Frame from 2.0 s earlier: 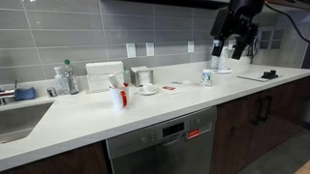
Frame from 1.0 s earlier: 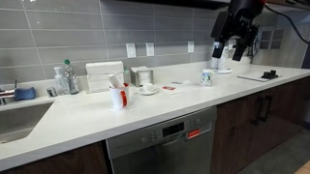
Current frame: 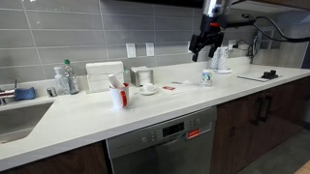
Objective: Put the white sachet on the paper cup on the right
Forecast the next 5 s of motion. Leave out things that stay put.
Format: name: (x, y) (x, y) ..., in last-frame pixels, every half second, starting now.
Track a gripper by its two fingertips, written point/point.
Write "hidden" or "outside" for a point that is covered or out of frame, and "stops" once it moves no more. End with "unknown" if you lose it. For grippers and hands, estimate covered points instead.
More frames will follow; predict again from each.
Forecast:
gripper: (210, 57)/(195, 61) (196, 57)/(183, 62) (189, 55)/(178, 62) (188, 55)/(177, 62) (190, 54)/(180, 62) (189, 61)/(181, 69) (185, 69)/(177, 77) (183, 73)/(176, 81) (183, 75)/(176, 83) (183, 77)/(177, 83) (182, 79)/(178, 84)

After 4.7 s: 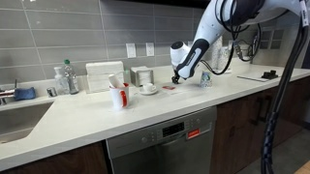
gripper: (183, 77)/(177, 83) (181, 81)/(179, 84) (180, 83)/(180, 83) (183, 84)/(183, 84) (184, 83)/(183, 84) (183, 79)/(181, 81) (183, 77)/(178, 82) (183, 79)/(178, 83) (183, 80)/(178, 84) (182, 82)/(177, 84) (180, 83)/(179, 83)

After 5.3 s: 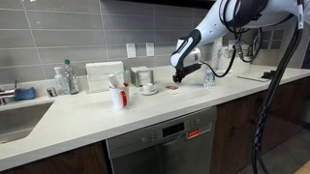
white sachet: (179, 84) (184, 77) (190, 70) (196, 63) (206, 58) (208, 58) (210, 60) (211, 62) (211, 63) (211, 66) (211, 68)
gripper: (180, 83)/(179, 83) (181, 80)/(180, 80) (186, 71)/(185, 72) (196, 62)/(195, 62) (207, 57)/(206, 57) (208, 57)/(207, 57) (212, 57)/(211, 58) (213, 60)/(212, 60) (213, 62)/(212, 62) (212, 64)/(211, 64) (212, 66)/(211, 66)

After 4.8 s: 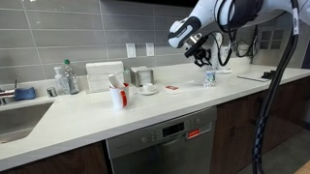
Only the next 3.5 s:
gripper: (212, 65)/(211, 66) (211, 66)/(211, 66) (210, 66)/(210, 67) (212, 65)/(206, 69) (211, 64)/(205, 68) (210, 62)/(202, 68) (205, 54)/(194, 62) (211, 45)/(199, 55)

